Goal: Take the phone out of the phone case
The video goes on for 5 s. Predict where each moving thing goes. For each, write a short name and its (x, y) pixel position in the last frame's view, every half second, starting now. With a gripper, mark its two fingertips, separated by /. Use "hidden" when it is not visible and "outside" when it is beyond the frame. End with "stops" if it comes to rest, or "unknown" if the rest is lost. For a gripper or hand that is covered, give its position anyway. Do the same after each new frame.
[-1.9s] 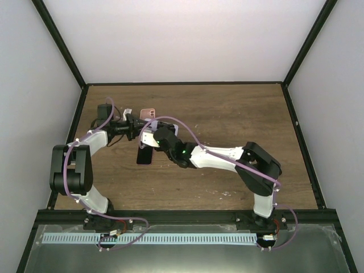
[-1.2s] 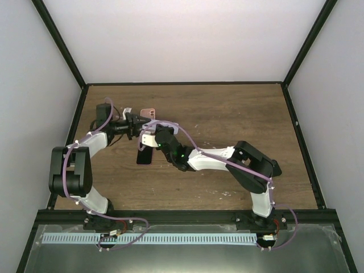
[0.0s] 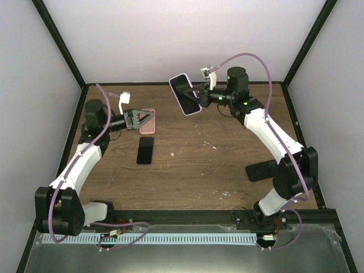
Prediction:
lavender phone case: (185, 94) (181, 98) (176, 101) (177, 110) (176, 128) (176, 134) (175, 138) (178, 133) (180, 126) (180, 124) (181, 123)
black phone with magenta edge: (185, 94) (181, 98) (176, 101) (177, 110) (176, 128) (176, 134) (175, 138) (178, 133) (180, 126) (180, 124) (181, 123)
robot's left gripper: (150, 113)/(154, 114) (169, 113)/(170, 115) (173, 111)/(173, 112) (173, 117)/(174, 117) (170, 135)/(171, 136) (168, 143)/(169, 144) (169, 144)/(169, 146) (167, 141)/(168, 146) (163, 137)/(164, 144) (164, 136)/(165, 140) (164, 134)/(165, 137)
robot's right gripper: (185, 92)/(185, 91) (181, 92)/(181, 92) (177, 97)/(177, 97) (176, 103)/(176, 102) (180, 120)/(180, 113) (181, 130)/(181, 123) (179, 130)/(179, 128) (180, 127)/(180, 126) (184, 116)/(184, 115) stops

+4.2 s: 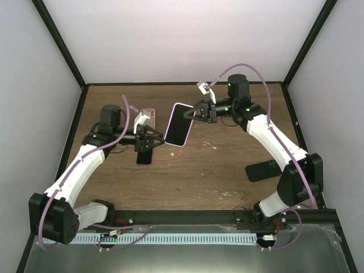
lavender phone case: (180, 125) (181, 123) (181, 122) (180, 125) (177, 131) (174, 132) (168, 128) (161, 123) (156, 119) (155, 119) (153, 117)
black phone with magenta edge: (180, 125) (181, 123) (181, 122) (180, 125) (177, 131) (174, 132) (168, 128) (161, 122) (156, 118) stops
robot's left gripper: (163, 136)/(165, 142) (164, 135)/(165, 139) (164, 131)/(166, 134) (166, 134)/(168, 138) (170, 137)/(171, 139) (171, 137)/(171, 138) (159, 128)/(160, 128) (155, 123)/(156, 123) (154, 125)/(155, 124) (154, 124)/(154, 123) (153, 122)/(154, 120)
robot's right gripper: (184, 115)/(184, 114) (185, 115)/(185, 114) (186, 113)/(185, 113) (185, 116)/(185, 115) (181, 123)/(181, 122) (178, 124)/(177, 123) (172, 120)/(174, 113) (166, 115)/(173, 104) (151, 128)/(157, 114) (153, 130)/(159, 117) (154, 125)/(158, 114)

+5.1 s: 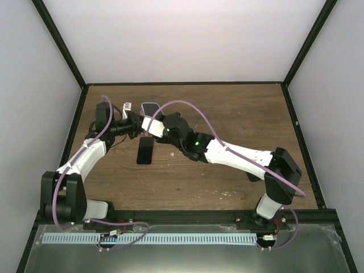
lavender phone case: (153, 117) (154, 118) (156, 120) (155, 123) (161, 120) (171, 120) (175, 120) stops
black phone with magenta edge: (154, 117) (155, 116) (157, 116) (164, 93) (185, 93) (191, 94) (191, 95) (191, 95) (184, 98) (176, 101) (169, 101)
robot's left gripper: (153, 122)/(154, 120) (155, 122)/(155, 121) (156, 122)/(156, 121) (152, 129)/(153, 128) (158, 124)/(159, 124) (167, 123)/(168, 123) (171, 124)/(172, 124) (164, 123)/(176, 118) (147, 99)/(158, 90) (150, 107)/(155, 95) (155, 106)/(157, 97)
robot's right gripper: (154, 124)/(158, 114) (155, 121)/(156, 120) (157, 118)/(157, 117) (162, 91)/(163, 90) (189, 89)/(190, 88) (191, 92)/(192, 91) (192, 92)/(192, 91) (191, 94)/(192, 93) (191, 95)/(192, 94) (172, 107)/(173, 106) (163, 112)/(163, 112)

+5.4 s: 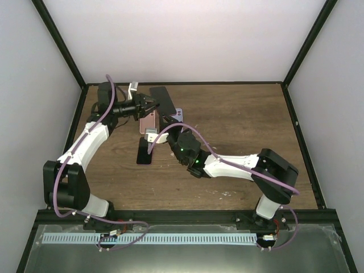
black phone with magenta edge: (163, 101) (165, 117) (167, 133) (170, 146) (175, 152) stops
robot's left gripper: (159, 105)/(160, 101) (157, 106)/(157, 105) (158, 118)/(159, 117) (168, 148)/(169, 147) (172, 152)/(173, 151) (173, 151)/(176, 148) (165, 153)/(177, 145) (153, 138)/(169, 134) (130, 124)/(144, 121) (132, 121)/(145, 120) (133, 121)/(145, 120)
robot's right gripper: (161, 113)/(161, 113) (159, 121)/(163, 107) (177, 126)/(186, 105) (209, 132)/(222, 112) (215, 132)/(230, 113) (216, 134)/(231, 116) (217, 136)/(232, 119) (220, 134)/(237, 120) (233, 140)/(250, 128) (261, 177)/(277, 166) (266, 191)/(276, 185)

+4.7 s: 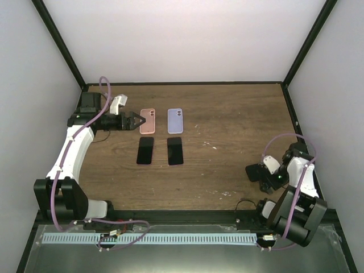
phone in black case: (263, 171) (263, 171) (253, 162) (241, 152) (228, 141) (221, 143) (221, 143) (221, 143) (218, 139) (204, 127) (190, 124)
robot's left gripper: (133, 121)/(145, 120) (133, 121)/(145, 120) (134, 122)/(146, 120) (135, 122)/(146, 120) (135, 122)/(146, 120) (134, 122)/(146, 120) (133, 121)/(145, 120) (132, 121)/(145, 120) (134, 117)/(147, 118) (150, 117)/(160, 116) (165, 121)/(171, 117)
robot's right gripper: (262, 189)/(278, 179) (268, 188)/(276, 184) (263, 172)/(270, 168) (248, 144)/(254, 140) (235, 133)/(241, 129) (217, 132)/(230, 122) (218, 148)/(231, 136) (217, 150)/(228, 139) (216, 148)/(225, 140) (205, 128)/(213, 117) (189, 134)/(196, 120)

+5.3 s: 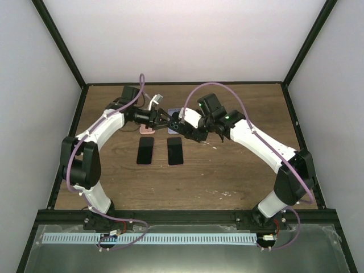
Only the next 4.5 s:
phone in black case: (185, 126) (180, 125) (174, 124) (170, 122) (170, 121) (170, 122) (175, 105) (181, 90) (183, 92) (184, 94)
robot's left gripper: (171, 125)/(174, 121) (174, 124)/(174, 123) (164, 121)/(165, 120) (161, 120)/(161, 119) (160, 121)/(161, 119) (160, 122)/(160, 119) (144, 112)/(145, 100) (140, 101)/(143, 98) (165, 106)/(167, 111) (177, 110)/(178, 111)
robot's right gripper: (186, 135)/(192, 120) (183, 135)/(189, 120) (176, 129)/(182, 109) (170, 129)/(173, 114) (169, 127)/(171, 117) (169, 121)/(169, 118) (168, 109)/(169, 107) (187, 84)/(189, 82) (183, 89)/(183, 89) (182, 95)/(182, 94)

